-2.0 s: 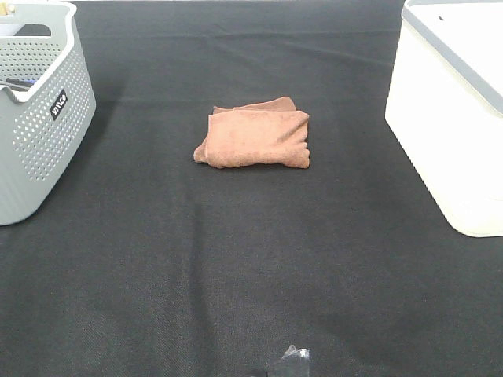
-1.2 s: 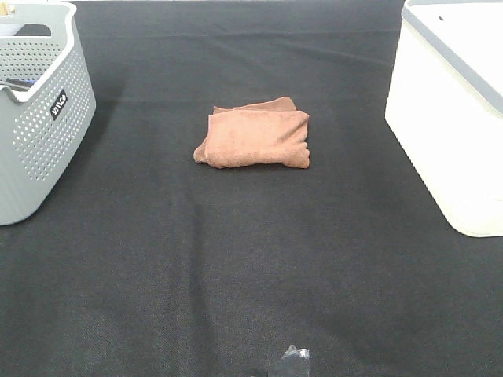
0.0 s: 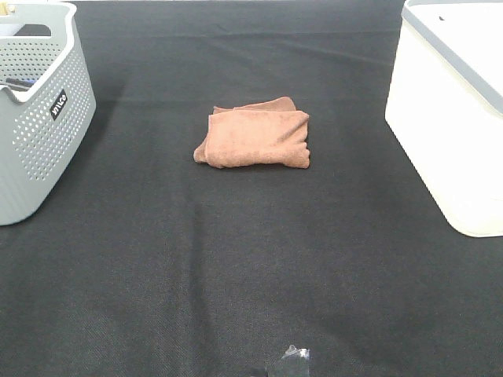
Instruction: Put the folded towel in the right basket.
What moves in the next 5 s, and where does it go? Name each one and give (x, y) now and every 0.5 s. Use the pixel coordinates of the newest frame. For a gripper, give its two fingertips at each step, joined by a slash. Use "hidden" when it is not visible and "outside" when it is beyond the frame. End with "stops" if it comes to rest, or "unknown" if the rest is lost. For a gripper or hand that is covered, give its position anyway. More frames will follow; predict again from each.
black robot gripper: outside outside outside outside outside outside outside (261, 84)/(313, 103) (263, 102)/(312, 118) (265, 119)/(312, 133) (259, 134)/(299, 145)

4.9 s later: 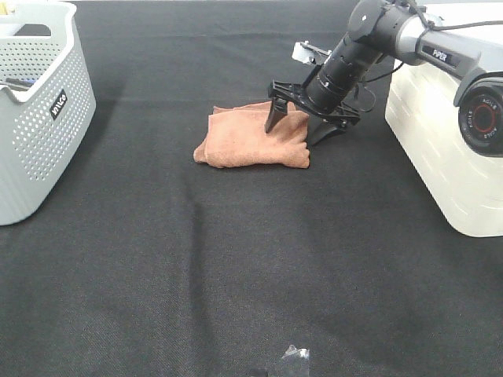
folded orange-brown towel: (255, 136) (230, 140) (208, 143) (220, 91) hidden (496, 50) (499, 73) (501, 87) stops
black robot gripper: (267, 132)/(311, 145) (235, 140)/(264, 145) (207, 146)/(223, 145) (216, 78)/(232, 75) outside outside outside outside outside outside outside

